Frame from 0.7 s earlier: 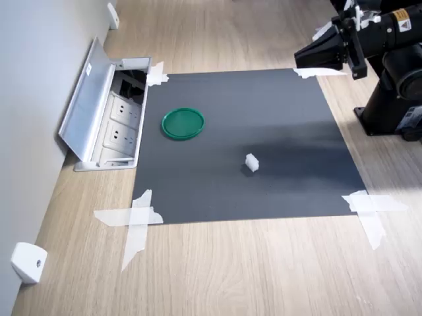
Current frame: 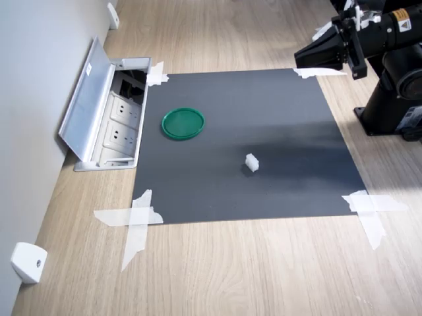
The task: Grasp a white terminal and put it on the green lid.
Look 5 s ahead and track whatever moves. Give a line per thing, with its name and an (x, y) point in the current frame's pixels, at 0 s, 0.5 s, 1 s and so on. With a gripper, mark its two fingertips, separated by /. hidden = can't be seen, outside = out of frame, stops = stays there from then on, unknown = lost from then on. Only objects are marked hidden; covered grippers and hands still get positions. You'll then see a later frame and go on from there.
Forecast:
gripper: (298, 62)/(298, 62) (298, 62)/(298, 62) (298, 62)/(298, 62) (292, 59)/(292, 59) (268, 62)/(267, 62) (267, 93)/(249, 77) (270, 133)/(247, 116) (257, 143)/(236, 126) (255, 145)/(235, 127) (266, 157)/(244, 138) (267, 161)/(244, 142)

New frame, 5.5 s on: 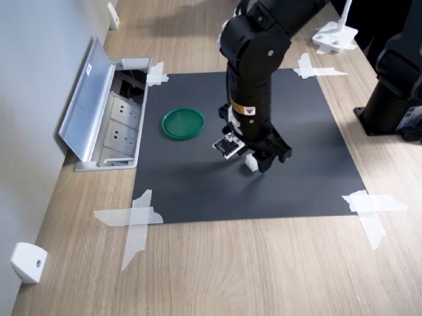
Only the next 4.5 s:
white terminal block: (252, 163) (251, 163) (228, 126) (208, 102) (198, 109) (187, 116) (180, 120) stops
gripper: (264, 167)/(243, 148) (260, 166)/(246, 154) (239, 142)/(229, 131) (205, 108)/(200, 99) (185, 121)/(181, 112) (186, 124)/(182, 110) (163, 51)/(163, 51) outside (308, 59)/(307, 59) unknown

